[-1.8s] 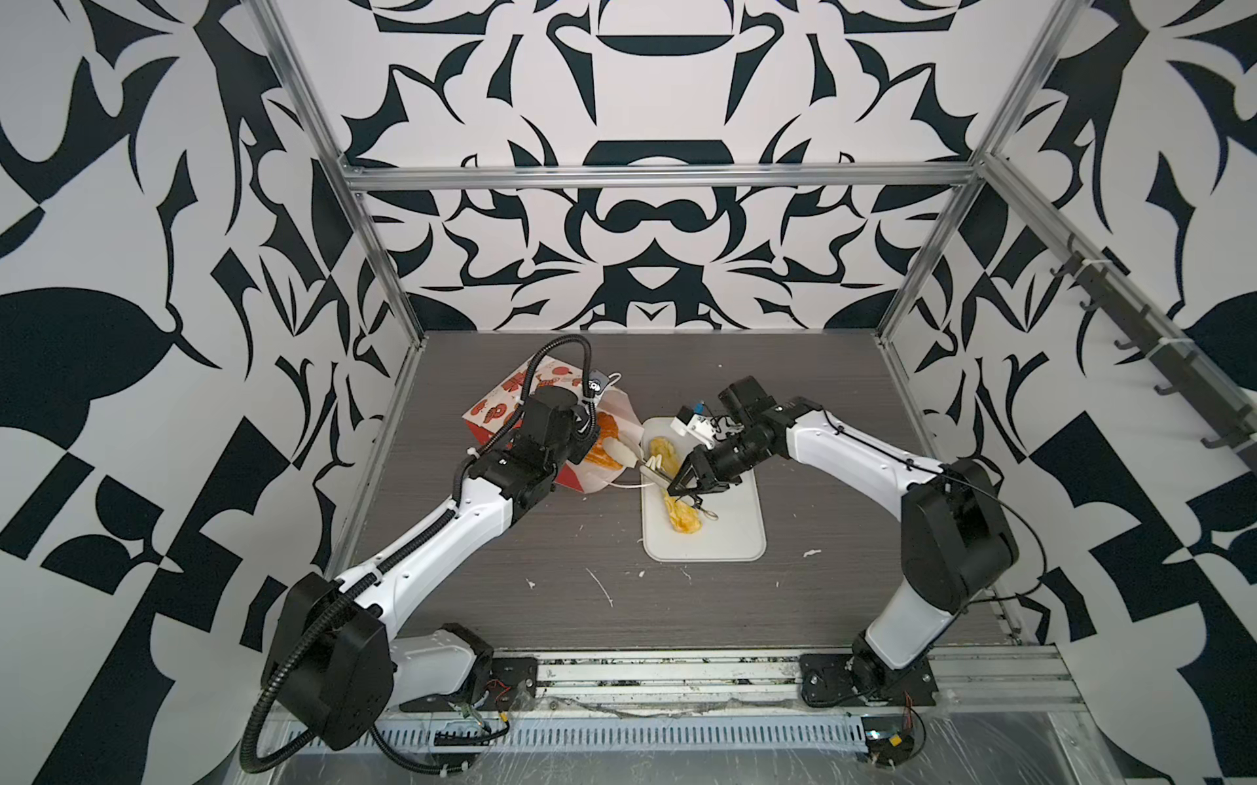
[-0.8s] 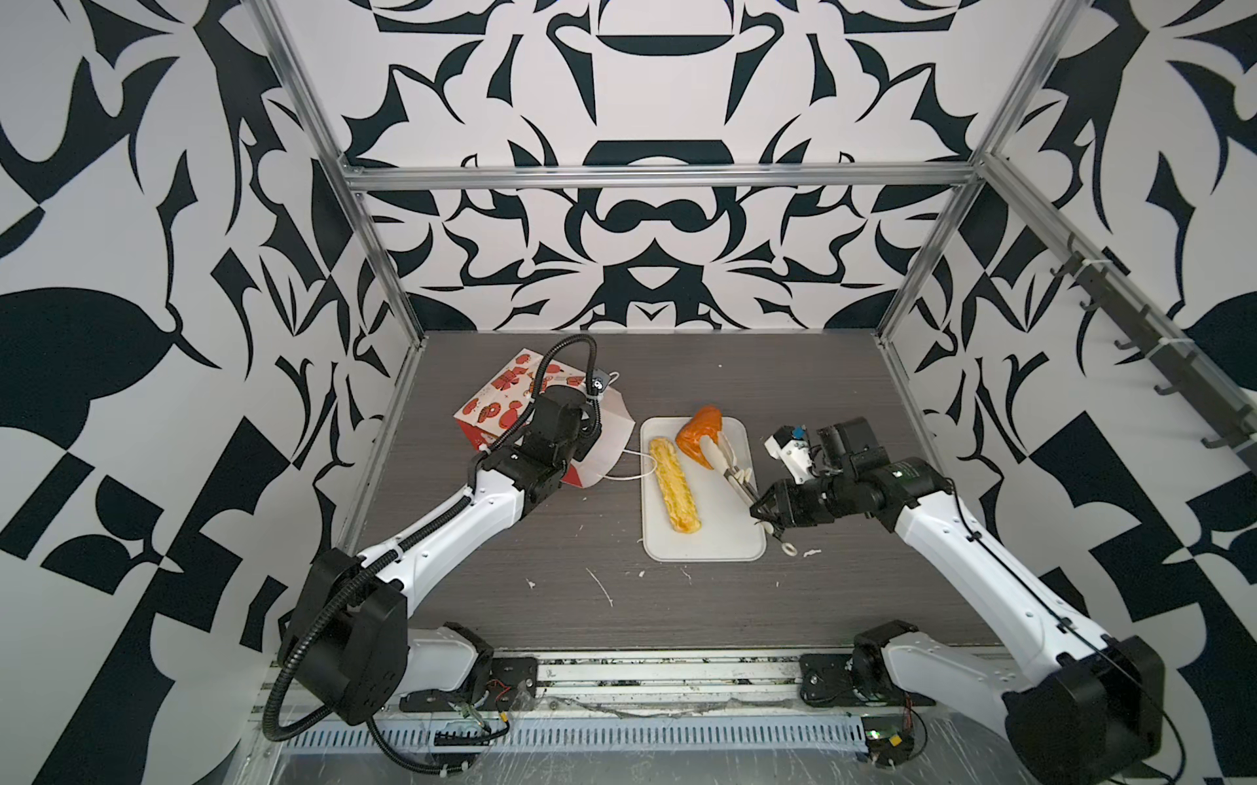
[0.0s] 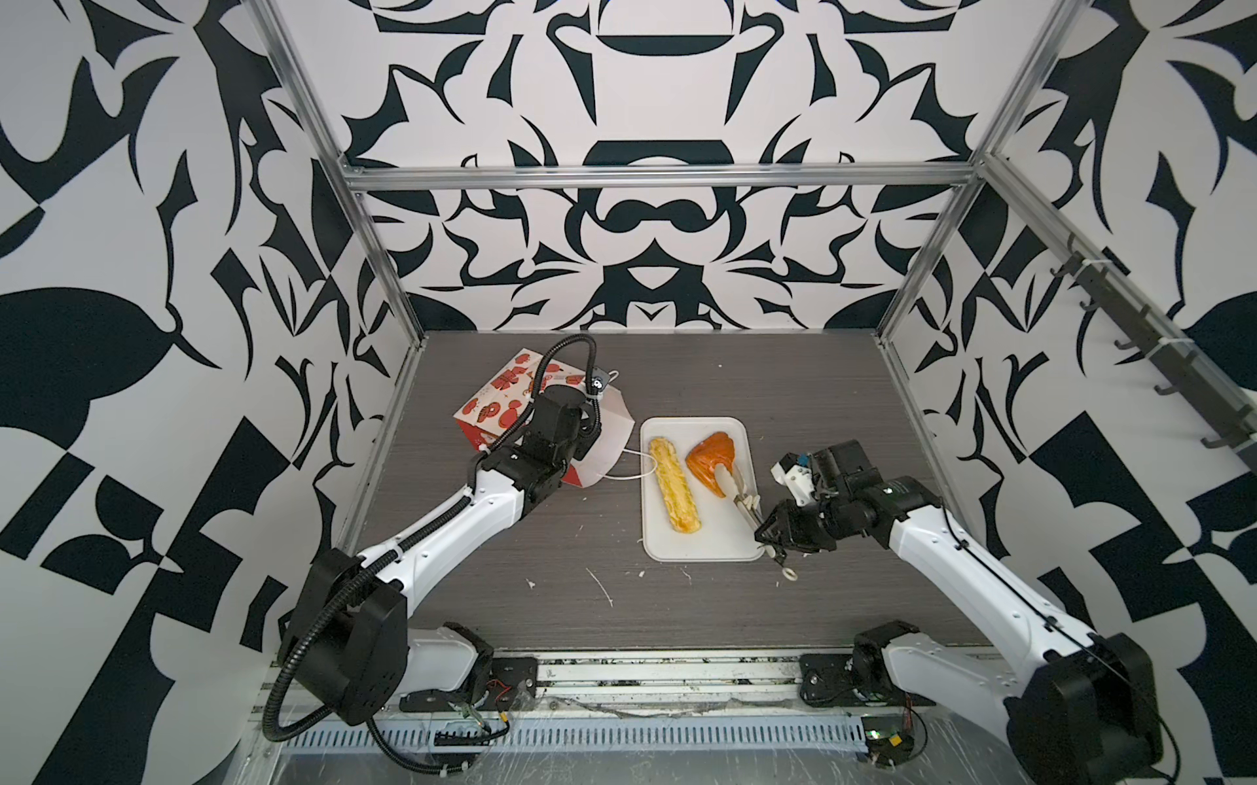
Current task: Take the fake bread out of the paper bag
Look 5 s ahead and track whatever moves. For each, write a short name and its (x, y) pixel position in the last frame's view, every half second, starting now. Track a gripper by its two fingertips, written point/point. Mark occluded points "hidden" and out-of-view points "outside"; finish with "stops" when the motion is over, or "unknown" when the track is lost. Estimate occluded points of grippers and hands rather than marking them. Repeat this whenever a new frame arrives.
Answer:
white-tipped metal tongs: (748, 510) (749, 508) (750, 493) (721, 479) (652, 471) (622, 452) (609, 447) (601, 443) (595, 442) (589, 439) (585, 436)
robot's right gripper: (757, 537)/(766, 538) (757, 537)/(769, 539) (760, 509)/(772, 510) (734, 495)/(744, 495) (653, 483)/(662, 481) (621, 459)/(630, 455) (613, 455)/(623, 450) (609, 454)/(620, 449) (603, 451)/(613, 446) (595, 445)/(605, 440) (590, 443)/(599, 439)

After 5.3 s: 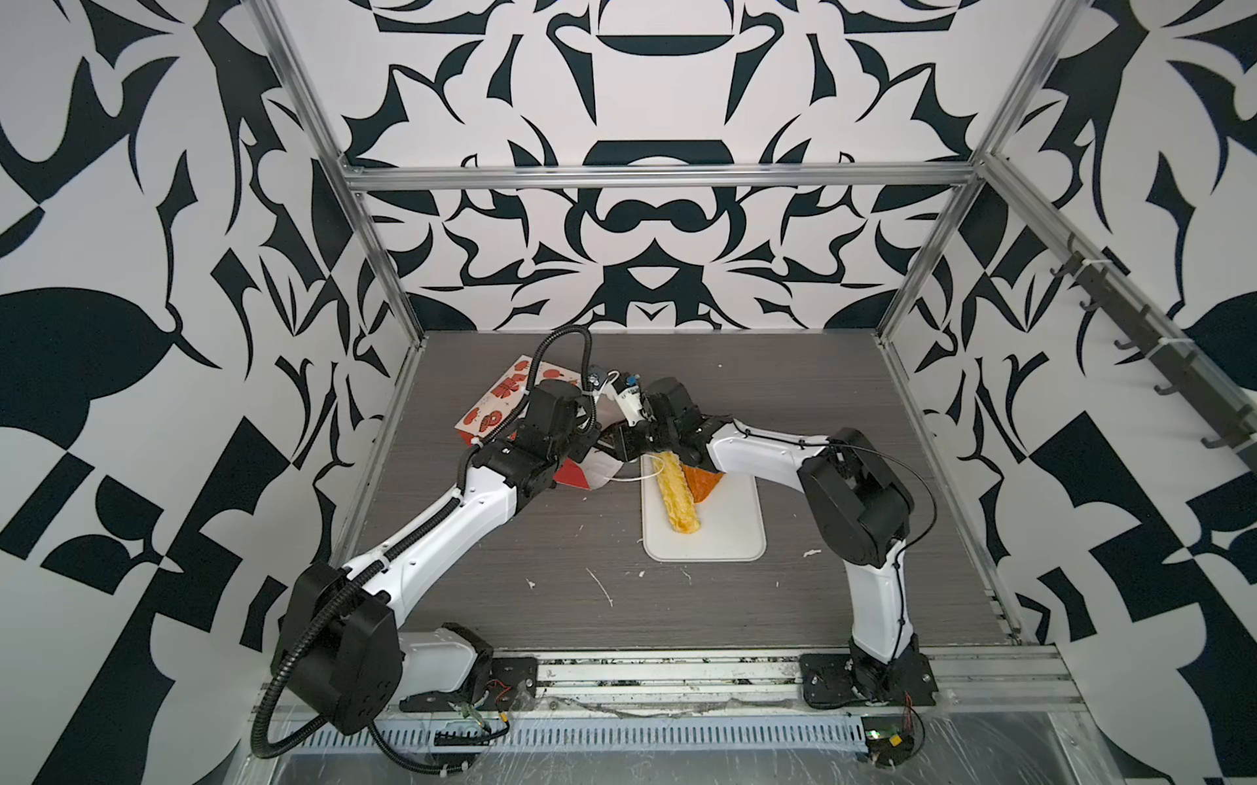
yellow ring-shaped bread: hidden hidden hidden hidden (638, 408) (675, 433) (721, 471) (731, 496) (729, 518) stops
white-tipped metal tongs: (585, 436) (598, 437) (614, 440) (642, 450) (669, 454) (715, 476) (756, 506) (763, 527) (758, 548) (753, 545) (756, 532)
robot's right gripper: (590, 443)/(598, 439) (598, 442)/(606, 439) (620, 452)/(628, 448) (646, 464)/(654, 458) (677, 472)/(686, 466) (738, 496)/(749, 489) (775, 519)/(788, 513) (787, 552)/(799, 545) (768, 563)/(780, 555) (764, 564)/(781, 554) (768, 549)/(782, 542)

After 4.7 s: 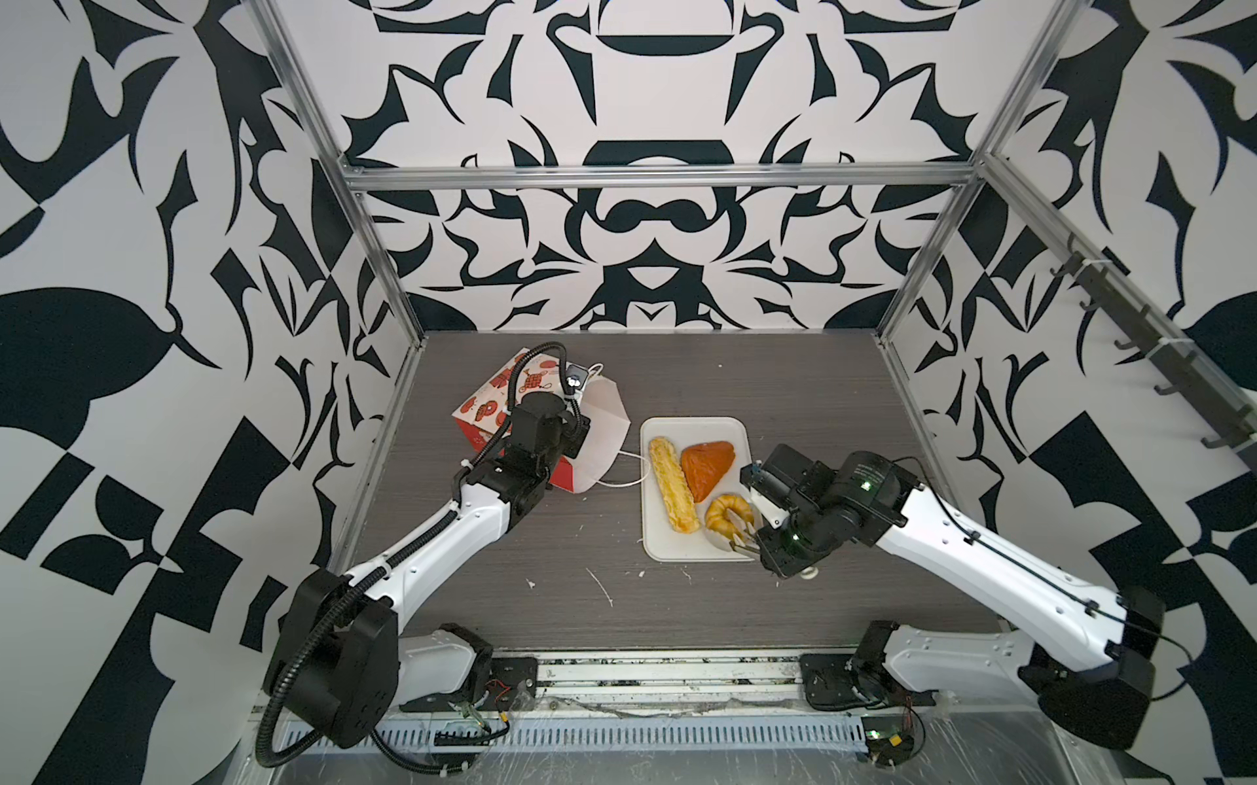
white-tipped metal tongs: (750, 544) (760, 524) (744, 524) (740, 540) (722, 526) (656, 475) (624, 452) (612, 447) stops
robot's right gripper: (765, 563)/(781, 554) (767, 540)/(781, 533) (759, 541)/(773, 533) (754, 562)/(766, 556) (746, 551)/(757, 544) (660, 494)/(669, 487) (631, 457)/(642, 451) (618, 461)/(628, 455) stops

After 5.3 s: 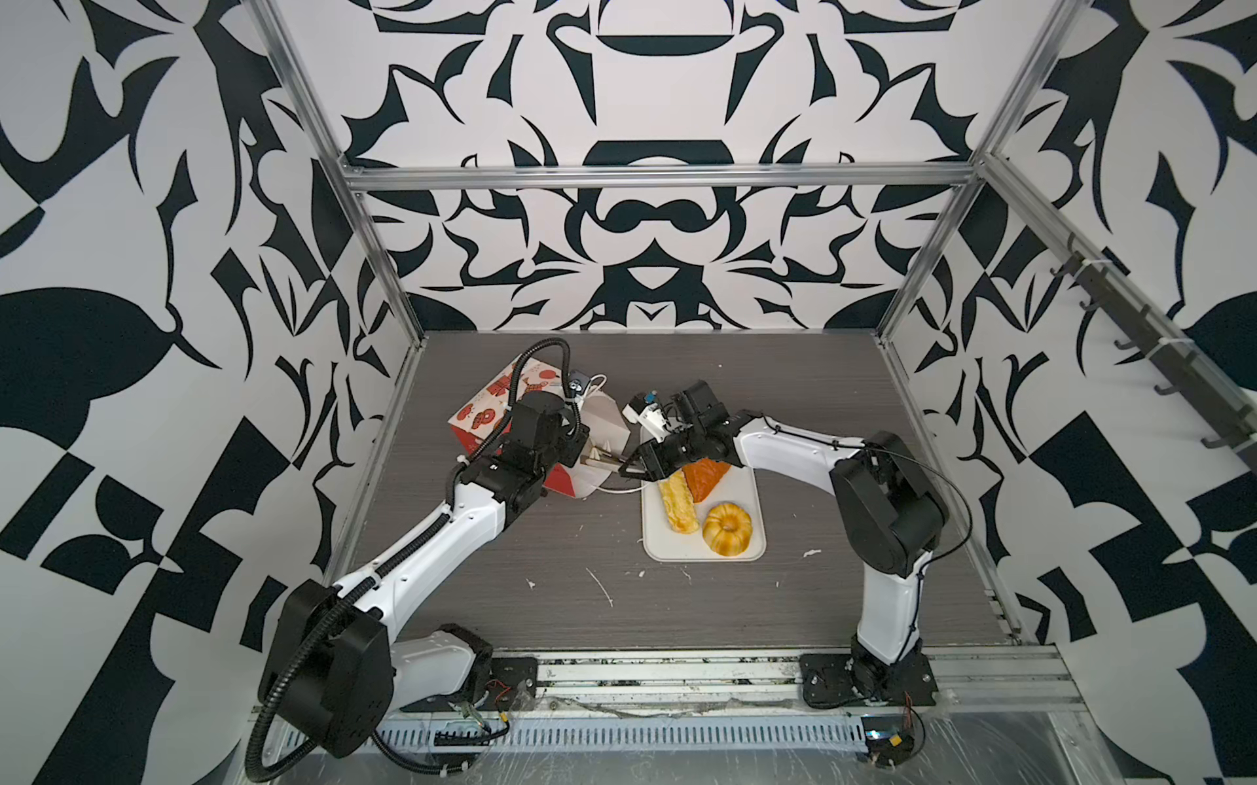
robot's right gripper: (620, 473)/(629, 468) (628, 476)/(637, 468) (637, 468)/(646, 456) (636, 477)/(644, 466) (630, 487)/(637, 472) (631, 478)/(639, 461) (616, 464)/(622, 448) (615, 474)/(619, 460) (617, 471)/(621, 459) (628, 471)/(633, 458) (651, 477)/(656, 465)

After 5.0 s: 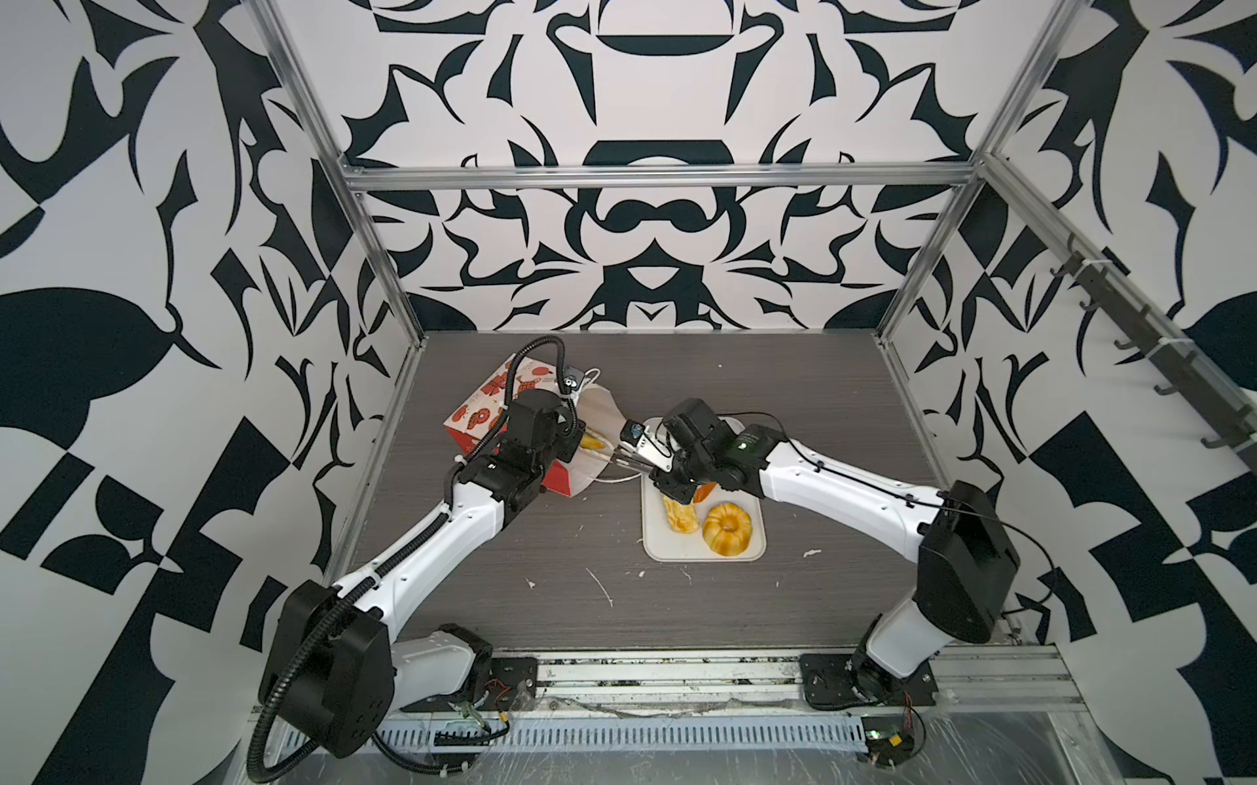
golden croissant: (579, 438) (603, 435) (636, 433) (654, 449) (664, 449) (672, 459) (680, 459) (688, 461) stops
white-tipped metal tongs: (632, 463) (657, 465) (692, 476) (713, 500) (723, 505) (731, 516) (739, 514) (747, 515) (751, 503) (714, 482) (661, 459)
robot's right gripper: (652, 477)/(657, 465) (679, 489)/(687, 479) (722, 498)/(731, 492) (731, 519)/(739, 516) (739, 524)/(746, 523) (744, 536)/(751, 537) (751, 535)/(759, 537) (757, 536)/(766, 538) (764, 528)/(775, 530) (756, 492)/(766, 492) (674, 474)/(681, 471)

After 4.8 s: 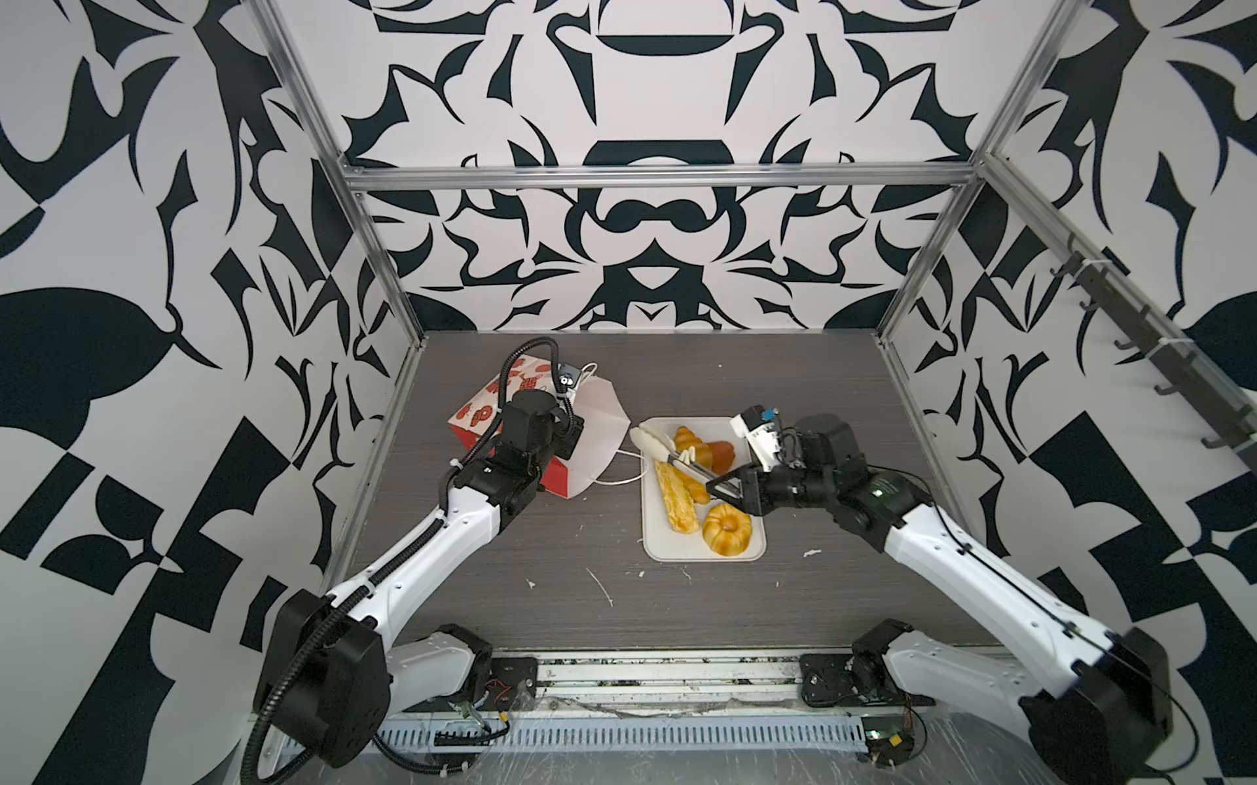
white-tipped metal tongs: (689, 469) (628, 447) (602, 446) (582, 448) (566, 451) (560, 451) (554, 453) (562, 457) (577, 453) (592, 455) (606, 457)
robot's right gripper: (709, 486)/(716, 483) (637, 462)/(645, 458) (604, 460)/(612, 456) (589, 466)/(600, 462) (568, 476)/(578, 471) (562, 474)/(572, 469) (561, 480)/(570, 476) (570, 476)/(577, 473) (587, 471)/(594, 468) (605, 461)/(612, 457) (619, 470)/(626, 467)

